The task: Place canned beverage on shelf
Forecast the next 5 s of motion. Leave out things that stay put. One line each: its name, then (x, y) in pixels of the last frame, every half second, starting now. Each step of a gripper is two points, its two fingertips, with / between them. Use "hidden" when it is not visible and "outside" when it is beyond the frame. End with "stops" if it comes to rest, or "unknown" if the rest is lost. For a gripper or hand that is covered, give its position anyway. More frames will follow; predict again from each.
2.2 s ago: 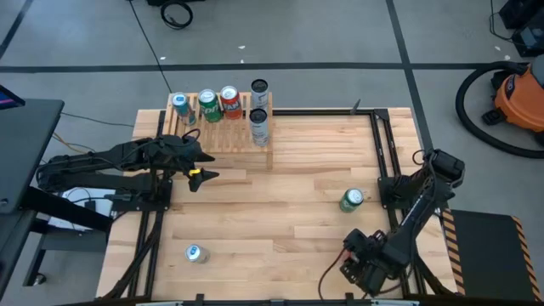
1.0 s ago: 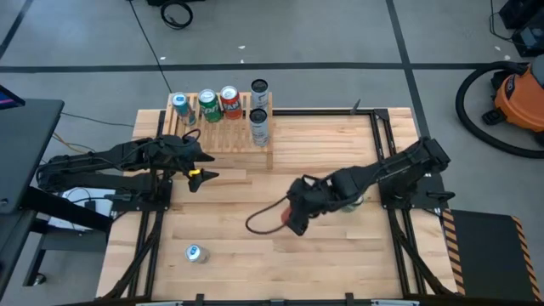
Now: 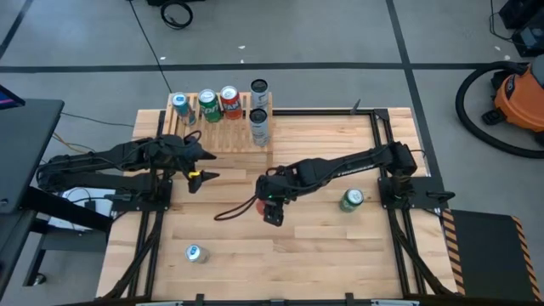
red soda can: (264, 204) (266, 203) (253, 190) (244, 183) (238, 170) (239, 163) (240, 173) (241, 182) (241, 189) stops
robot's left gripper: (216, 158)/(219, 174) (219, 155)/(222, 172) (220, 160)/(222, 176) (220, 161)/(221, 179) (222, 159)/(224, 175) (230, 160)/(231, 176) (241, 167)/(241, 183) (242, 179)/(239, 196) (243, 187)/(237, 203) stops
robot's right gripper: (266, 210)/(271, 193) (268, 208)/(273, 191) (255, 196)/(260, 180) (246, 188)/(251, 173) (240, 177)/(244, 162) (241, 170)/(245, 154) (243, 180)/(246, 164) (242, 187)/(245, 171) stops

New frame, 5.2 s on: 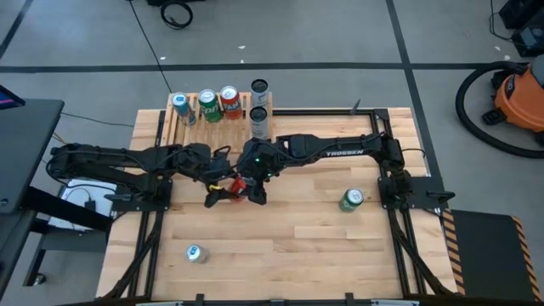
red soda can: (239, 188) (238, 186) (235, 182) (231, 178) (231, 176) (232, 175) (232, 175) (232, 175) (231, 166) (228, 153) (225, 139)
robot's left gripper: (242, 181)/(240, 198) (242, 179)/(240, 196) (243, 176)/(240, 197) (243, 173)/(241, 193) (244, 168)/(243, 188) (244, 168)/(244, 188) (244, 168)/(244, 187) (244, 170)/(244, 186) (241, 163)/(241, 179) (236, 139)/(239, 154) (230, 137)/(234, 152)
robot's right gripper: (240, 190)/(242, 173) (240, 188)/(242, 171) (238, 185)/(242, 168) (234, 183)/(237, 167) (234, 183)/(238, 167) (234, 184)/(238, 168) (234, 184)/(238, 168) (234, 186)/(238, 167) (238, 178)/(241, 157) (254, 163)/(256, 140) (267, 168)/(269, 143)

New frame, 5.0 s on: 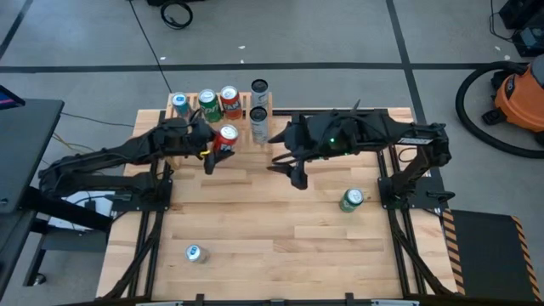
red soda can: (225, 139) (218, 144) (220, 143) (225, 137) (228, 133) (229, 131) (228, 130) (229, 128) (230, 127) stops
robot's left gripper: (230, 137)/(234, 152) (225, 141)/(228, 155) (229, 135)/(232, 151) (235, 130)/(238, 146) (236, 125)/(240, 140) (236, 122)/(241, 136) (236, 122)/(240, 136) (237, 123)/(241, 137) stops
robot's right gripper: (267, 168)/(269, 143) (267, 168)/(269, 143) (267, 168)/(269, 142) (268, 168)/(270, 143) (268, 169)/(271, 144) (270, 170)/(272, 145) (270, 170)/(272, 145) (270, 170)/(273, 145) (272, 171)/(276, 147) (274, 176)/(277, 152) (273, 177)/(276, 153)

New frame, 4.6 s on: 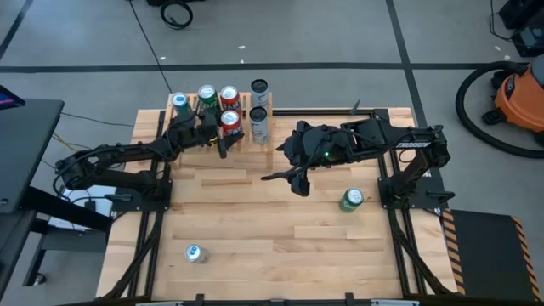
robot's right gripper: (274, 175)/(278, 151) (272, 178)/(275, 153) (264, 176)/(267, 150) (263, 175)/(266, 150) (260, 173)/(263, 148) stops

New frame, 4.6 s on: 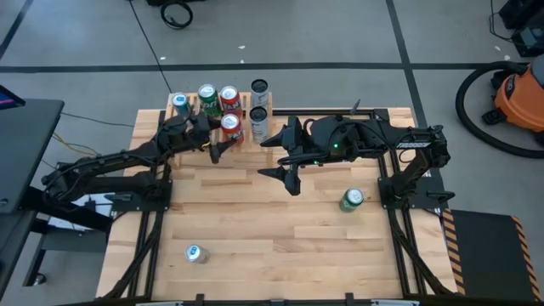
robot's left gripper: (230, 123)/(237, 140) (230, 117)/(237, 135) (230, 116)/(237, 133) (229, 117)/(236, 134) (229, 117)/(235, 134) (230, 118)/(234, 134) (226, 121)/(226, 137) (226, 120)/(226, 137) (231, 117)/(231, 134) stops

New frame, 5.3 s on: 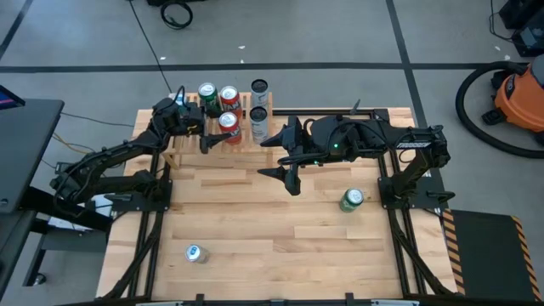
robot's left gripper: (230, 114)/(231, 134) (229, 110)/(230, 131) (220, 108)/(219, 131) (210, 131)/(198, 154) (208, 152)/(190, 173) (210, 160)/(189, 181) (221, 155)/(207, 176) (227, 163)/(215, 186) (229, 175)/(218, 198) (229, 181)/(221, 205) (228, 185)/(220, 209)
robot's right gripper: (258, 171)/(261, 146) (258, 171)/(261, 146) (258, 171)/(261, 146) (258, 171)/(261, 146) (252, 166)/(254, 139) (263, 194)/(259, 166) (279, 177)/(291, 156) (305, 180)/(322, 165) (318, 192)/(335, 178) (319, 197)/(336, 183) (316, 207)/(331, 189)

